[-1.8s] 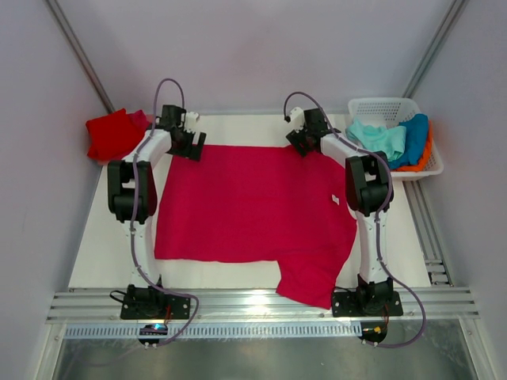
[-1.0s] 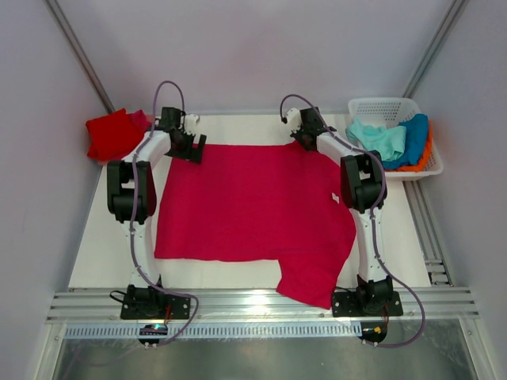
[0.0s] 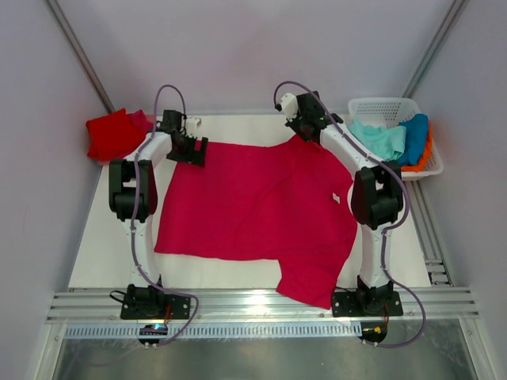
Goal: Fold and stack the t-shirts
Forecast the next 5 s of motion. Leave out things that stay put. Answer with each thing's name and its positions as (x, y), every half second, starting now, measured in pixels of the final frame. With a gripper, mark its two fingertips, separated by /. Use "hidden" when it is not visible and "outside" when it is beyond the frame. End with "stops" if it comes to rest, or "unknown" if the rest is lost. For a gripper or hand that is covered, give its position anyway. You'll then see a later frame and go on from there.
crimson t-shirt: (263, 210) (263, 210) (263, 211) (263, 211) (263, 211) (263, 209) (262, 207) (261, 208) (261, 214) (262, 223) (263, 226)
robot's left gripper: (183, 161)/(204, 166) (173, 147)/(195, 149) (177, 139)/(196, 140) (184, 140)/(198, 141) (192, 145)/(192, 145) (187, 143)/(187, 143) (183, 131)/(183, 131) (170, 138)/(170, 138) (172, 147)/(172, 147) (173, 164)/(173, 164) (174, 184)/(174, 184)
robot's right gripper: (305, 132)/(305, 132) (305, 138)/(305, 138) (305, 140)/(305, 140) (305, 141)/(305, 141) (305, 141)/(305, 141) (309, 137)/(309, 137) (315, 130)/(315, 130) (321, 136)/(321, 136) (324, 155)/(324, 155) (326, 184)/(326, 184) (328, 216)/(329, 214)

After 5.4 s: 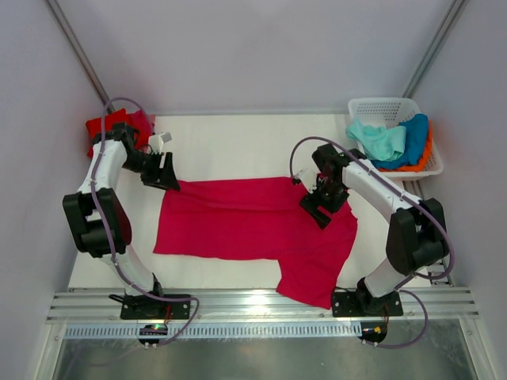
robot's left gripper: (170, 189)/(180, 189) (169, 180)/(186, 180) (180, 178)/(193, 174) (188, 180)/(200, 175) (187, 183)/(201, 180) (185, 183)/(201, 179) (180, 180)/(198, 179) (175, 180)/(194, 180) (169, 177)/(189, 178) (164, 173)/(186, 176) (179, 188)/(197, 191)
robot's right gripper: (321, 228)/(333, 212) (316, 195)/(330, 178) (325, 177)/(342, 163) (328, 178)/(343, 167) (337, 179)/(337, 179) (346, 181)/(346, 181) (352, 186)/(352, 186) (350, 196)/(361, 187) (327, 179)/(348, 166) (316, 196)/(334, 181) (315, 207)/(329, 191)

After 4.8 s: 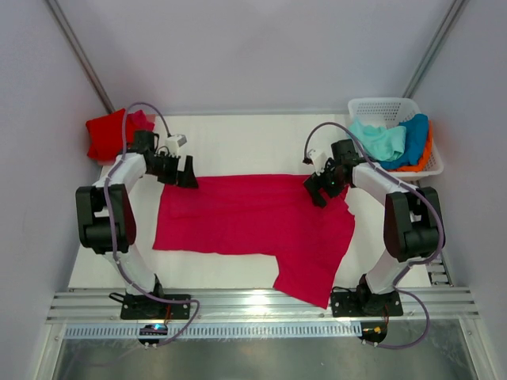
robot's left gripper: (180, 182)/(198, 186) (174, 197)/(193, 200) (158, 209)/(176, 211) (166, 214)/(181, 213) (170, 213)/(183, 212) (178, 211)/(178, 211) (173, 194)/(173, 194) (170, 181)/(170, 181) (171, 182)/(171, 182) (173, 186)/(173, 186) (173, 187)/(173, 187)
robot's right gripper: (314, 204)/(330, 188) (315, 206)/(330, 191) (315, 206)/(330, 190) (315, 206)/(330, 190) (315, 206)/(330, 190) (315, 206)/(330, 190) (315, 206)/(330, 190) (316, 205)/(332, 189) (324, 204)/(340, 187) (327, 200)/(344, 184) (328, 212)/(346, 197)

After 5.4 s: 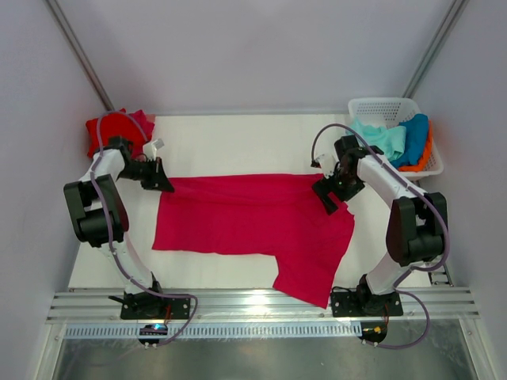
crimson t-shirt: (261, 224) (261, 224) (261, 224) (261, 224) (260, 220) (257, 212) (257, 209) (256, 207) (256, 209) (257, 219) (258, 221)
robot's left gripper: (174, 190)/(174, 190) (174, 191)/(174, 191) (175, 192)/(175, 192) (175, 192)/(175, 192) (166, 154)/(166, 154) (167, 145)/(167, 145) (166, 133)/(166, 133) (169, 130)/(170, 130) (171, 144)/(171, 144) (174, 172)/(174, 172) (167, 180)/(167, 180)
robot's right gripper: (328, 214)/(346, 200) (326, 212)/(343, 199) (330, 211)/(339, 203) (335, 206)/(335, 206) (332, 158)/(332, 158) (330, 154)/(330, 154) (329, 139)/(329, 139) (327, 133)/(327, 133) (328, 156)/(328, 156) (328, 190)/(328, 190) (330, 199)/(330, 199)

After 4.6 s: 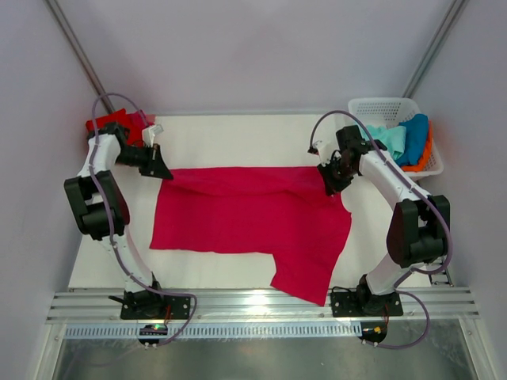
crimson t-shirt: (257, 219) (258, 222) (258, 222) (258, 221) (253, 212) (247, 202) (249, 210) (251, 217) stops
robot's left gripper: (173, 177)/(173, 177) (166, 183)/(166, 183) (167, 195)/(167, 195) (169, 197)/(169, 197) (160, 139)/(160, 139) (164, 130)/(164, 130) (169, 169)/(169, 169) (159, 178)/(159, 178) (162, 190)/(162, 190) (157, 196)/(168, 195) (162, 180)/(175, 181)
robot's right gripper: (327, 194)/(327, 194) (333, 201)/(333, 201) (335, 204)/(335, 204) (335, 205)/(335, 205) (326, 157)/(326, 157) (323, 150)/(323, 150) (326, 184)/(326, 184) (327, 198)/(327, 198) (328, 204)/(328, 204) (323, 213)/(340, 200) (313, 186)/(332, 172)

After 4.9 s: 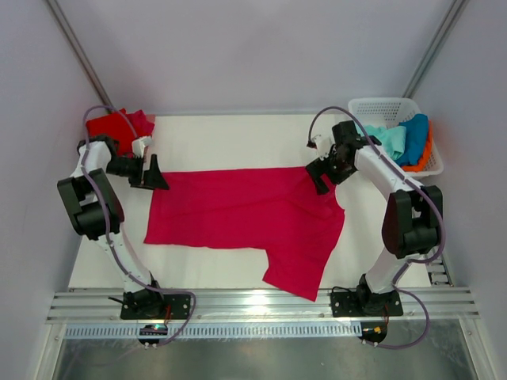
robot's left gripper: (156, 188)/(170, 188) (187, 173)/(197, 176) (187, 179)/(198, 180) (178, 177)/(192, 178) (161, 177)/(179, 179) (154, 167)/(174, 169) (147, 185)/(164, 183) (148, 208)/(158, 201) (149, 209)/(158, 202) (153, 219)/(165, 214) (165, 213)/(170, 212)
robot's right gripper: (318, 193)/(337, 180) (304, 191)/(321, 178) (311, 194)/(329, 181) (314, 192)/(333, 179) (315, 188)/(334, 175) (316, 182)/(336, 169) (310, 204)/(322, 186) (305, 216)/(312, 196) (304, 220)/(310, 200) stops

